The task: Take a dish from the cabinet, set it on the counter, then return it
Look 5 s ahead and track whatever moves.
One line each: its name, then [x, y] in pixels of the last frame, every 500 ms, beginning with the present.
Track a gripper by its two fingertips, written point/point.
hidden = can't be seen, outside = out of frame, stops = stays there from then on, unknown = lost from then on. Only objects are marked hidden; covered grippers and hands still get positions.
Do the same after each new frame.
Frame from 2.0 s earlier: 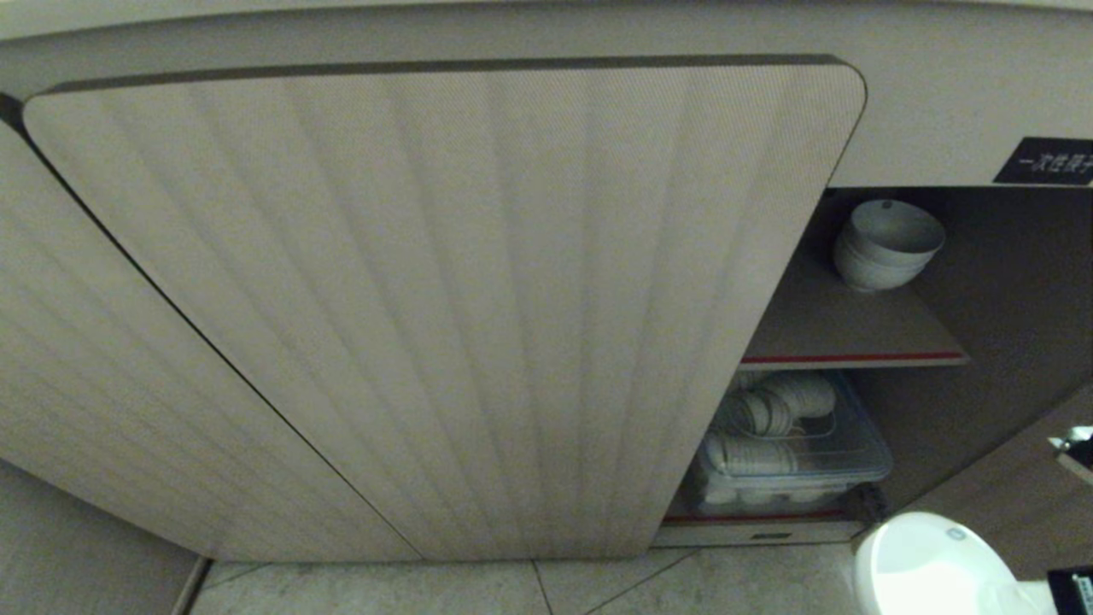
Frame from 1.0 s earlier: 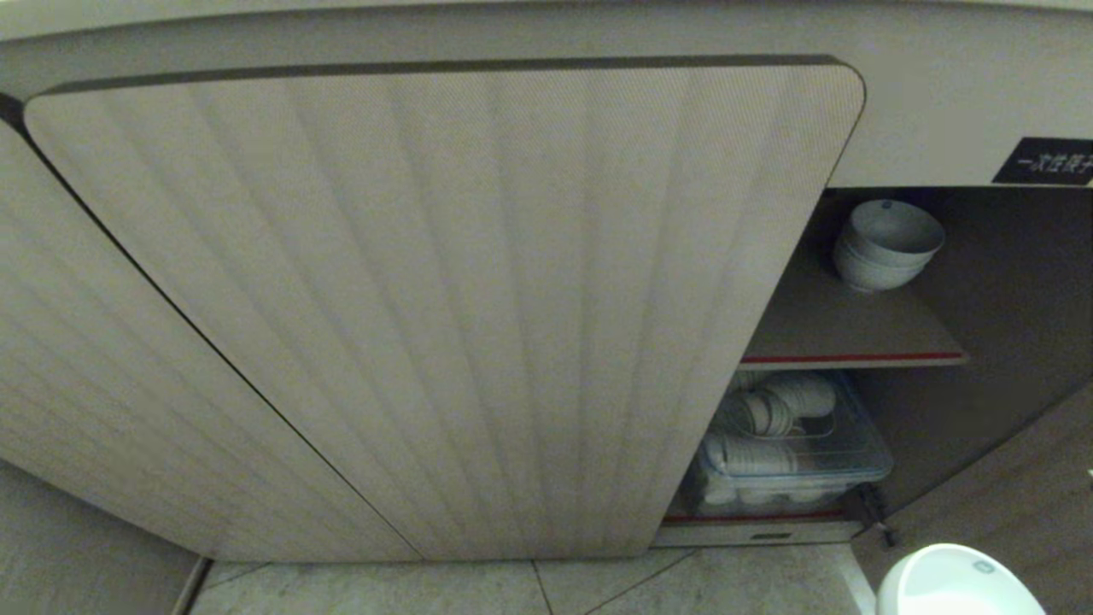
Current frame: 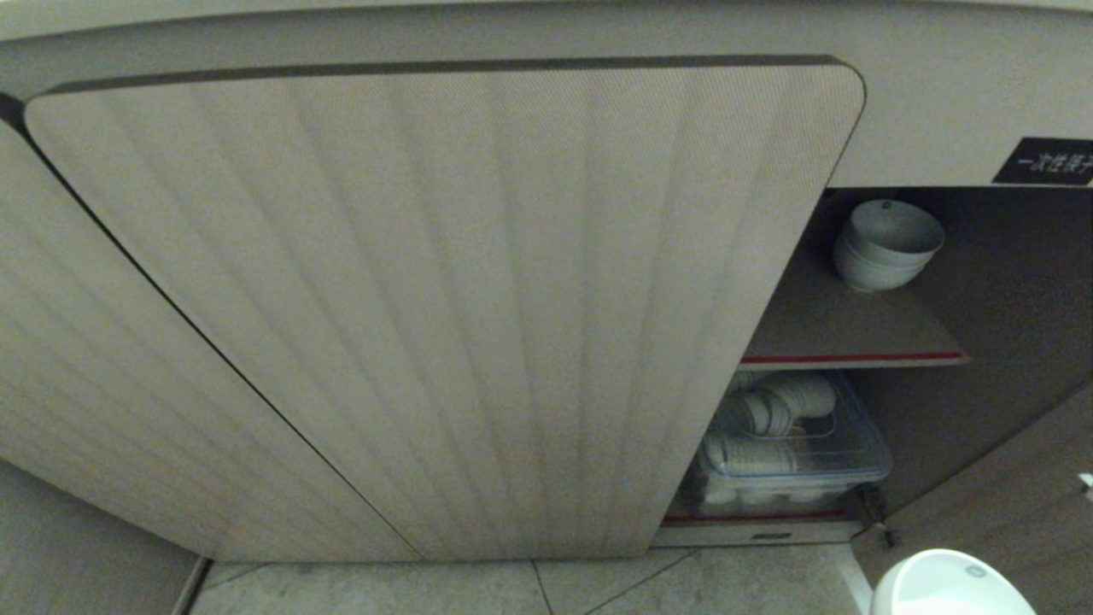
white bowl: [955, 613] [953, 612] [951, 612] [953, 611] [951, 610] [946, 610] [939, 609] [935, 607] stops
robot's right gripper: outside outside outside outside outside outside outside stops

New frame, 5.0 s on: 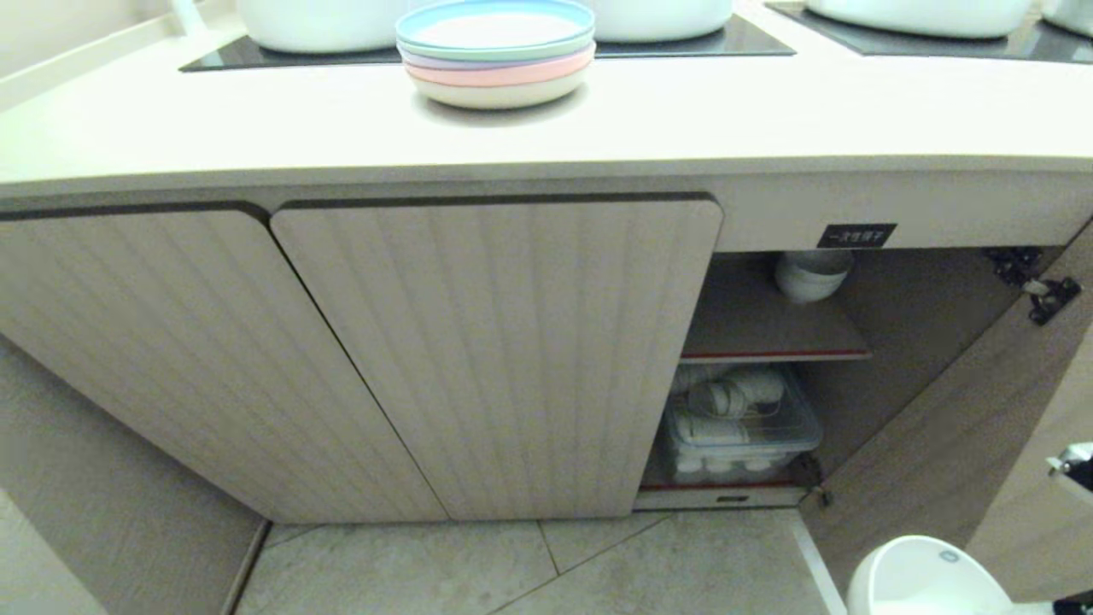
white bowl: [931, 605] [931, 600] [929, 598] [928, 597] [928, 595] [927, 593] [927, 590] [927, 587] [927, 587] [925, 588] [923, 574]
robot's right gripper: [986, 613]/[991, 613] [986, 609]/[991, 607] [985, 605]/[990, 604] [985, 605]/[990, 603] [983, 600]/[988, 599] [983, 601]/[988, 599] [984, 598]/[989, 596] [983, 591]/[988, 589] stops

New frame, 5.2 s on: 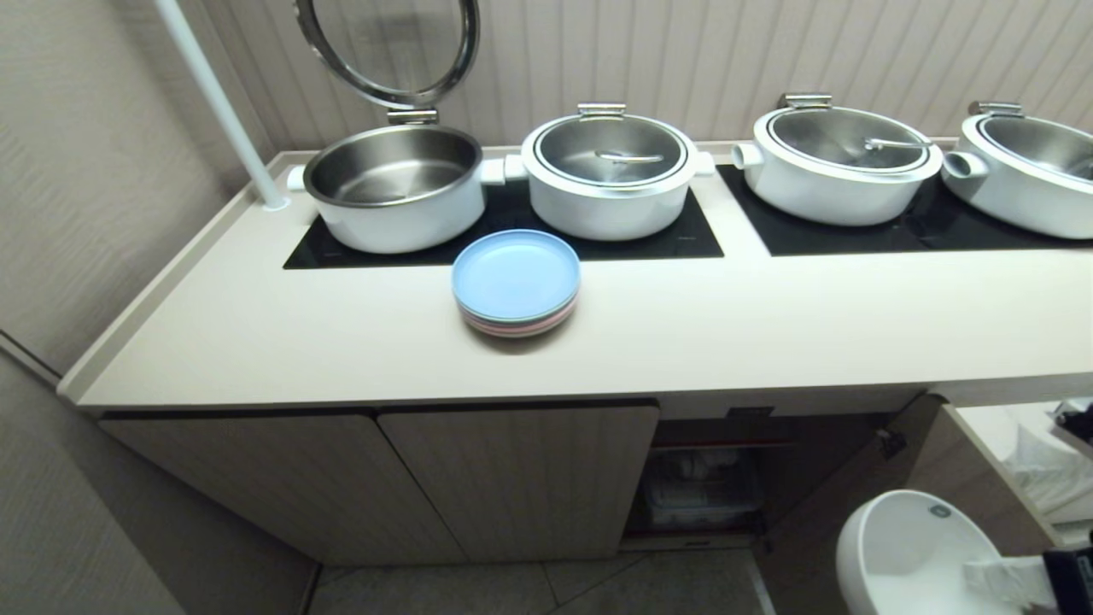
white bowl: [922, 567] [872, 466] [813, 366] [784, 333] [781, 326] [771, 333] [767, 336] [761, 332] stops
robot's right gripper: [973, 568]/[978, 567] [920, 462]/[925, 461] [853, 365]/[858, 365] [822, 338]/[827, 339] [818, 334]/[822, 335] [806, 339]/[810, 340] [803, 341]/[807, 342] [796, 338]/[800, 339] [793, 334]/[797, 335] [781, 332]/[809, 337] [765, 321]/[819, 332]

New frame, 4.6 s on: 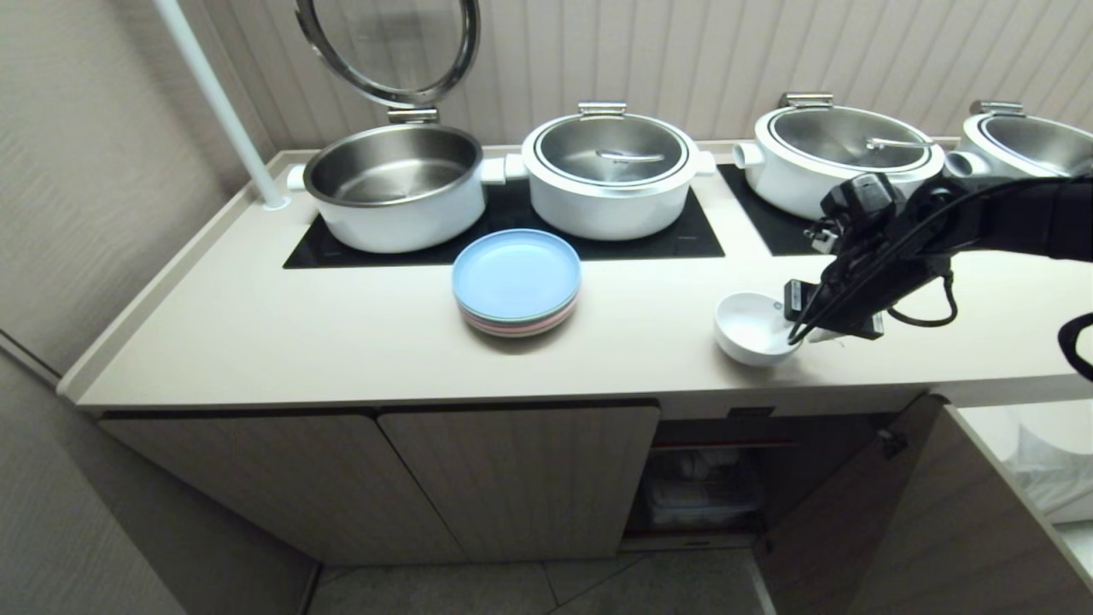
robot's right gripper: [777, 329]/[812, 336] [763, 319]/[820, 330] [758, 302]/[824, 315] [770, 295]/[842, 305] [775, 289]/[844, 288] [818, 272]/[831, 272] [873, 243]/[876, 243] [997, 258]/[1001, 257] outside outside outside

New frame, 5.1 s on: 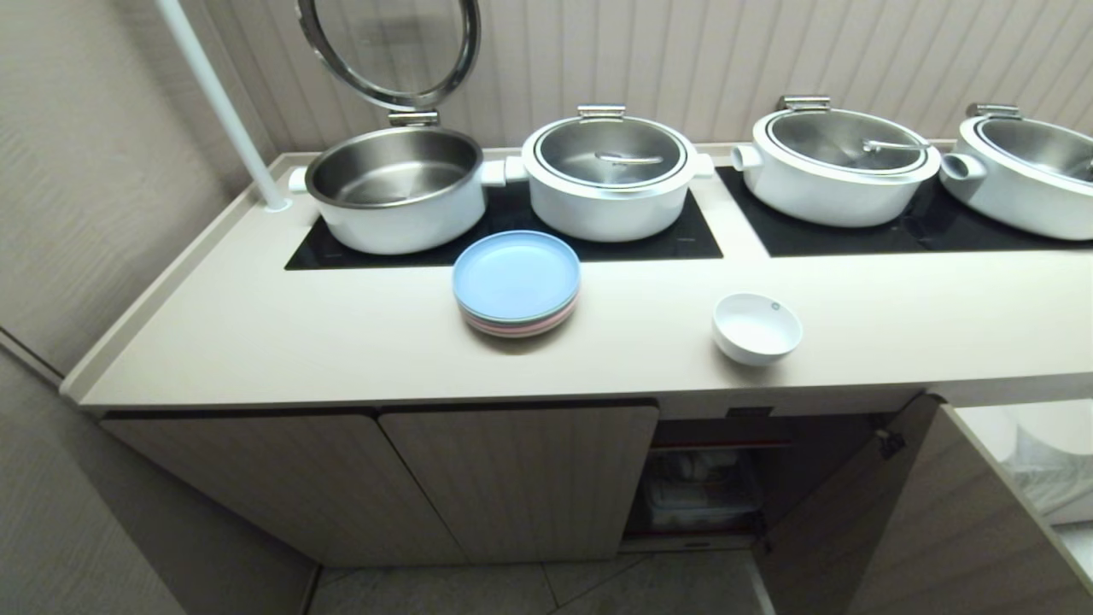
white bowl: [758, 328] [758, 328] [758, 328] [758, 328] [758, 328] [758, 335] [778, 369] [791, 392] stops

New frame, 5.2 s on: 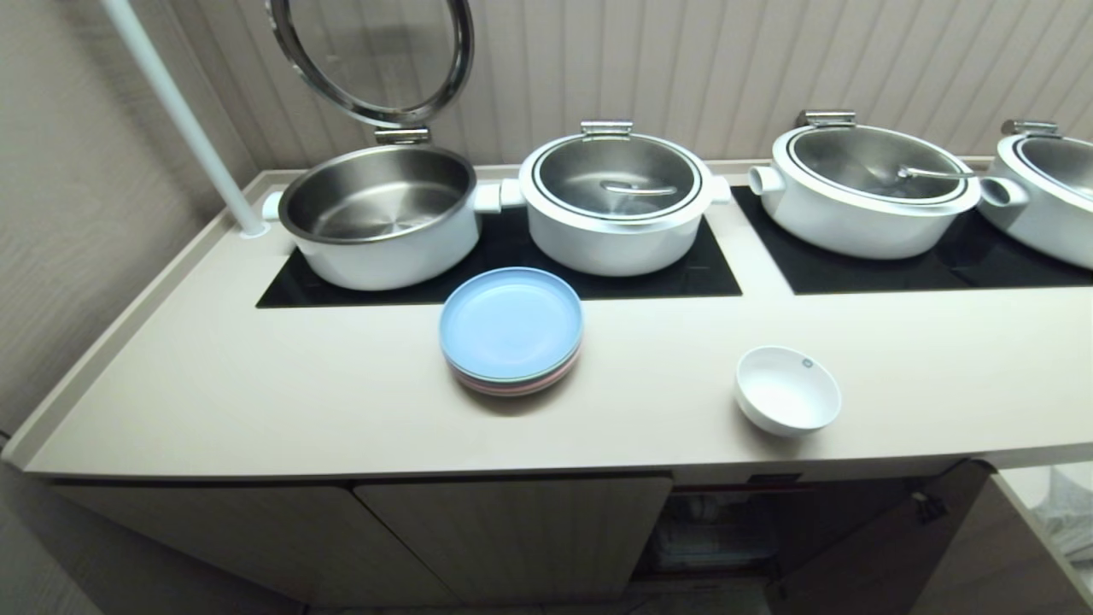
robot's right gripper: outside outside outside [947, 329]/[950, 329] [906, 329]/[909, 329] [872, 318]/[875, 318] [835, 337]/[837, 337] [811, 346]/[852, 344] [795, 356]/[854, 353] [788, 372]/[852, 364] [775, 375]/[840, 367]

